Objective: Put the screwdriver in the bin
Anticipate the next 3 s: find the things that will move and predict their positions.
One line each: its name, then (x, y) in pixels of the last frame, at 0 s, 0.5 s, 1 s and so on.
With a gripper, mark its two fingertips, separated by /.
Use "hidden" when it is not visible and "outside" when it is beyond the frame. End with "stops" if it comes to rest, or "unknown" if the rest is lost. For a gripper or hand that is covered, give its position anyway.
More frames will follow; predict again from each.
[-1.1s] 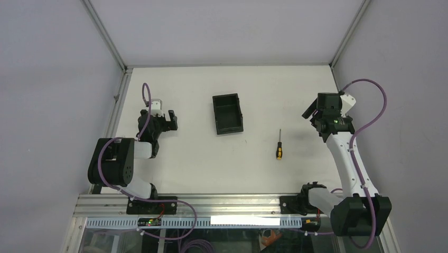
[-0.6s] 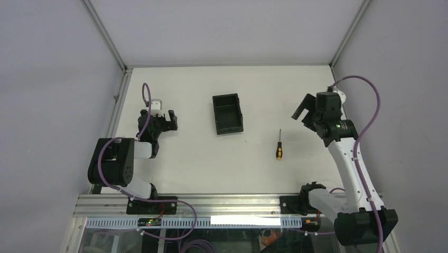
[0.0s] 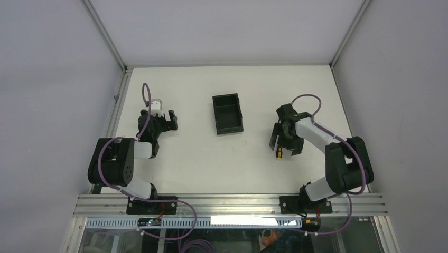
screwdriver with yellow and black handle: (279, 145) (281, 138) (271, 111) (231, 108) (228, 115) stops
right gripper: (272, 149)/(293, 154) (277, 143)/(283, 145) (269, 119)/(274, 119) (232, 114)/(237, 111) (225, 114)/(235, 110) (247, 111)/(266, 110) (277, 110)/(302, 115)

